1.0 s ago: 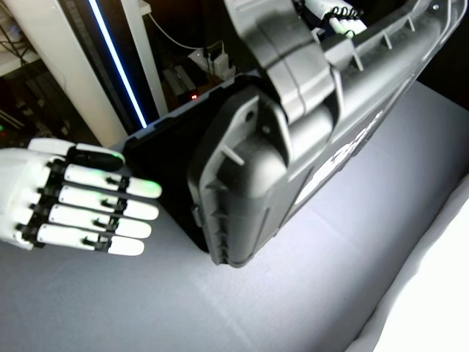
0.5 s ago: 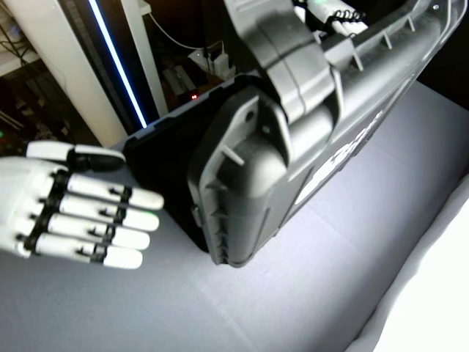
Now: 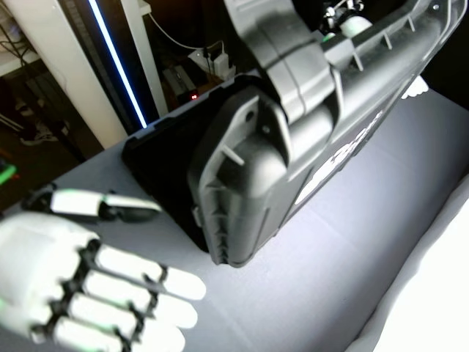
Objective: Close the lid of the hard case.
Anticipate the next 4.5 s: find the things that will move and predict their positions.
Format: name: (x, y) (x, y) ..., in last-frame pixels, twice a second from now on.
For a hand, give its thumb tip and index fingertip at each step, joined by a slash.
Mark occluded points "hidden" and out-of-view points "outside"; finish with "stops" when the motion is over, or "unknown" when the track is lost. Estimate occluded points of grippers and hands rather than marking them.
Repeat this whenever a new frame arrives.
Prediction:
black hard case lid: (314, 123) (311, 122) (299, 115) (280, 112) (248, 112) (219, 120) (218, 122) (228, 150) stops
left white robot hand: (160, 210)/(204, 290) (205, 218)/(260, 292) (195, 190)/(253, 256) (180, 177)/(238, 240) (166, 165)/(221, 217) (158, 161)/(210, 204) (152, 163)/(200, 208) (136, 177)/(177, 226) (127, 155)/(167, 175) (121, 137)/(160, 135)
right white robot hand: (349, 76)/(402, 98) (366, 80)/(418, 107) (356, 72)/(404, 103) (347, 59)/(395, 88) (327, 46)/(372, 76) (308, 39)/(353, 66) (303, 46)/(348, 73) (303, 51)/(356, 62) (298, 42)/(364, 38) (295, 35)/(370, 19)

